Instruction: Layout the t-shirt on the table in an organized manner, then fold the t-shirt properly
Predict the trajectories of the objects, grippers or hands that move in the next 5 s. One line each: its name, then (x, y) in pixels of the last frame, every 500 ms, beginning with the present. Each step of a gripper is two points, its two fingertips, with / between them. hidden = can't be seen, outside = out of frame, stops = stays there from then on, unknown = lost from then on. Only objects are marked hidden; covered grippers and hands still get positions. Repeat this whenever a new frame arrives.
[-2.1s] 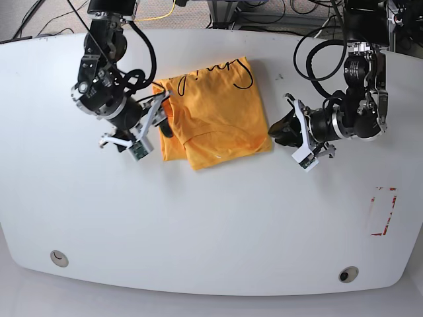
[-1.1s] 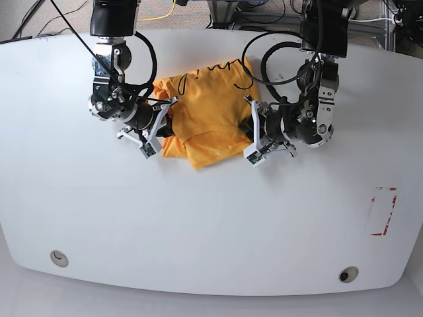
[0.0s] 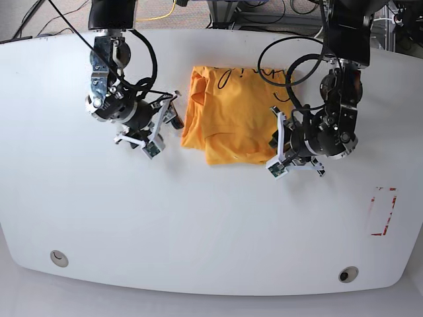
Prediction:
orange t-shirt: (239, 115) (239, 115) (239, 115) (238, 117) (235, 120) (222, 124) (214, 126) (202, 128) (190, 129) stops
robot's left gripper: (274, 155)/(269, 149) (300, 159)/(294, 153) (340, 171)/(334, 167) (345, 171)/(338, 167) (343, 171)/(336, 167) (343, 170)/(336, 166) (331, 169)/(325, 164) (326, 168)/(320, 163) (311, 163)/(305, 157) (294, 155)/(289, 149) (265, 150)/(260, 143)
robot's right gripper: (179, 131)/(162, 142) (199, 136)/(172, 153) (217, 139)/(190, 154) (216, 137)/(208, 140) (211, 147)/(209, 148) (199, 153)/(198, 154) (196, 151)/(195, 152) (174, 156)/(173, 156) (168, 144)/(154, 149) (166, 150)/(134, 164) (170, 143)/(140, 161)

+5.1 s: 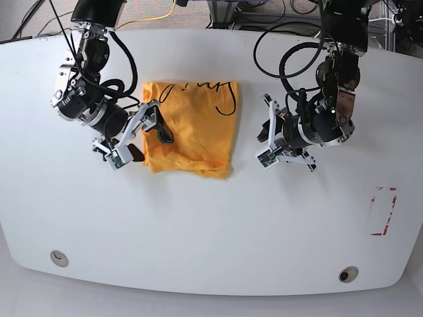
orange t-shirt: (190, 128) (189, 129) (194, 126) (194, 126) (197, 127) (213, 129) (289, 129) (365, 125) (395, 120) (407, 116) (416, 112)
robot's left gripper: (261, 150)/(256, 143) (248, 157)/(243, 150) (220, 156)/(216, 149) (193, 153)/(188, 147) (156, 140)/(151, 134) (176, 132)/(171, 127) (268, 136)/(262, 131) (346, 130)/(341, 126) (384, 123)/(378, 120) (396, 117)/(391, 114) (368, 157)/(362, 152)
robot's right gripper: (171, 142)/(149, 155) (163, 144)/(159, 144) (173, 143)/(161, 149) (148, 141)/(130, 152) (110, 134)/(90, 143) (96, 132)/(76, 140) (98, 130)/(78, 139) (99, 130)/(79, 138) (103, 131)/(83, 140) (102, 131)/(83, 140) (112, 145)/(92, 156)

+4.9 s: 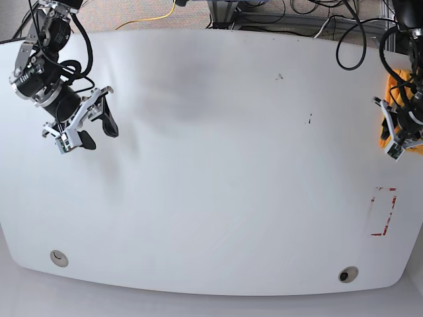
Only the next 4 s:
robot's left gripper: (381, 151)/(375, 147) (330, 180)/(323, 177) (298, 155)/(290, 152) (298, 76)/(290, 73) outside outside outside outside (299, 11)/(293, 10)
robot's right gripper: (114, 141)/(95, 151) (130, 161)/(108, 172) (126, 136)/(103, 144) (120, 67)/(99, 72) outside/(102, 3) outside outside outside outside

